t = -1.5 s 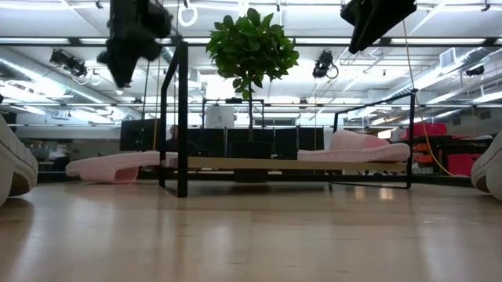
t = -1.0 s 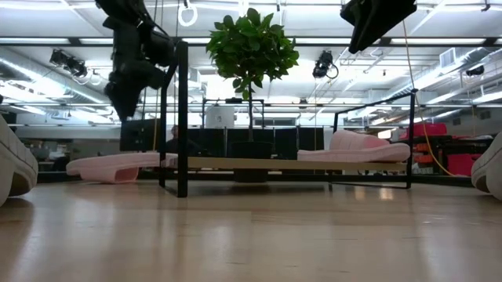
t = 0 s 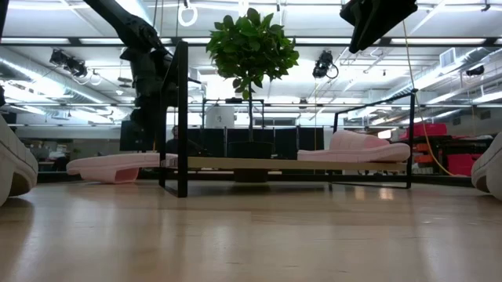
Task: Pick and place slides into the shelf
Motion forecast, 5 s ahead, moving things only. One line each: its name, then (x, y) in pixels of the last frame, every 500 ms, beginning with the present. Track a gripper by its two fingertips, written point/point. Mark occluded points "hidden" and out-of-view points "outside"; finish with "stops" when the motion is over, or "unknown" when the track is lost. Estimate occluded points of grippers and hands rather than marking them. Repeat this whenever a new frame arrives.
pink slide sandal: (123, 167) (123, 167) (123, 167) (123, 167) (123, 167) (125, 167) (130, 166) (130, 166) (130, 166) (134, 166) (137, 165)
robot's left gripper: (154, 139)/(162, 131) (136, 139)/(137, 136) (121, 135)/(120, 129) (138, 137)/(137, 134) (134, 140)/(146, 137) (119, 141)/(141, 138) (104, 148)/(132, 146) (103, 148)/(130, 145) (99, 149)/(125, 146) (93, 147)/(120, 141) (105, 144)/(133, 131)

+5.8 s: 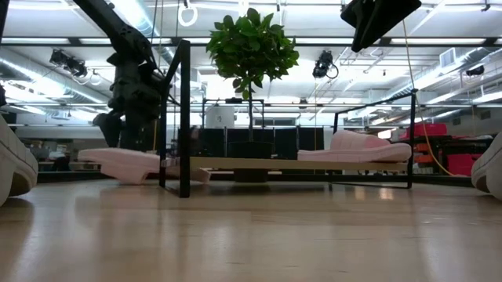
pink slide sandal: (140, 166) (140, 166) (130, 170) (132, 167) (141, 147) (156, 103) (169, 55) (179, 16) hidden hidden hidden
robot's left gripper: (112, 147)/(131, 136) (121, 151)/(135, 138) (108, 173)/(122, 162) (112, 174)/(117, 169) (117, 136)/(121, 133) (137, 90)/(140, 88) (140, 57)/(144, 58) (159, 13)/(162, 14) outside outside outside
robot's right gripper: (363, 48)/(355, 52) (363, 48)/(355, 52) (363, 48)/(355, 52) (363, 48)/(355, 52) (363, 48)/(355, 52) (363, 48)/(355, 52) (363, 48)/(355, 52) (341, 52)/(338, 51) (337, 37)/(336, 37) outside outside

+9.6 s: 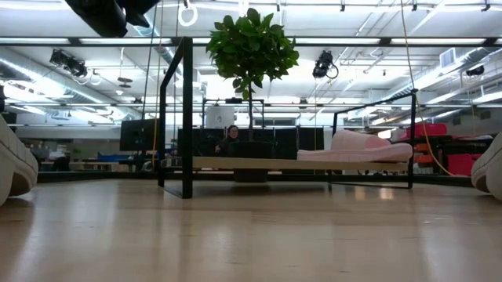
pink slide sandal: hidden hidden hidden hidden (312, 107) (326, 127) (325, 132) (327, 136) (328, 141) (328, 144) (328, 145)
robot's left gripper: outside outside outside (214, 15)/(220, 3) (211, 23)/(217, 13) (210, 26)/(215, 18) (210, 27)/(215, 19) (210, 27)/(215, 19) (210, 29)/(214, 22) (209, 32)/(213, 25) (209, 34)/(213, 27)
robot's right gripper: outside outside outside (319, 51)/(321, 49) (321, 84)/(322, 81) (336, 110)/(336, 107) (336, 120)/(335, 118) (339, 132)/(339, 128) (346, 144)/(344, 140) (351, 151)/(347, 143) (354, 152)/(349, 144)

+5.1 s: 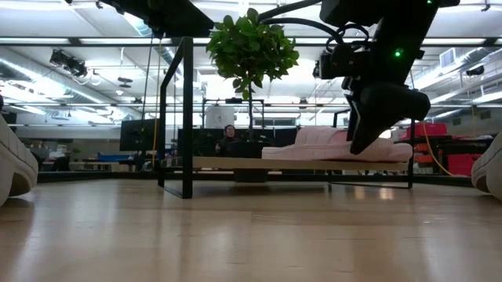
white slide sandal: (490, 168) (490, 168) (490, 168) (490, 168) (490, 168) (490, 168) (490, 168) (490, 169) (488, 173) (484, 182) (482, 180)
robot's left gripper: (208, 34)/(213, 27) (208, 36)/(212, 30) (207, 39)/(211, 32) (198, 59)/(201, 53) (194, 53)/(194, 45) (191, 49)/(191, 37) stops
robot's right gripper: (353, 153)/(349, 144) (355, 149)/(350, 142) (356, 142)/(351, 136) (371, 114)/(366, 114) (441, 72)/(428, 80) outside outside outside outside outside outside

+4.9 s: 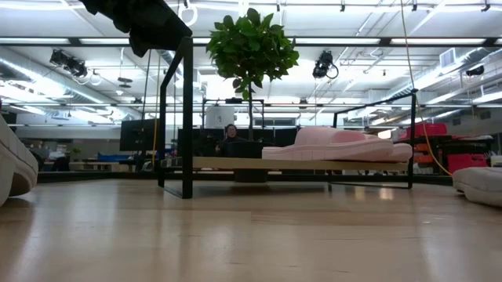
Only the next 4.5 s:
white slide sandal: (482, 185) (484, 163) (454, 67) hidden hidden (249, 2) (275, 27) (271, 30) (267, 34) (264, 36)
robot's left gripper: (190, 49)/(191, 36) (190, 49)/(191, 37) (190, 48)/(190, 37) (189, 44)/(186, 32) outside outside outside outside outside outside

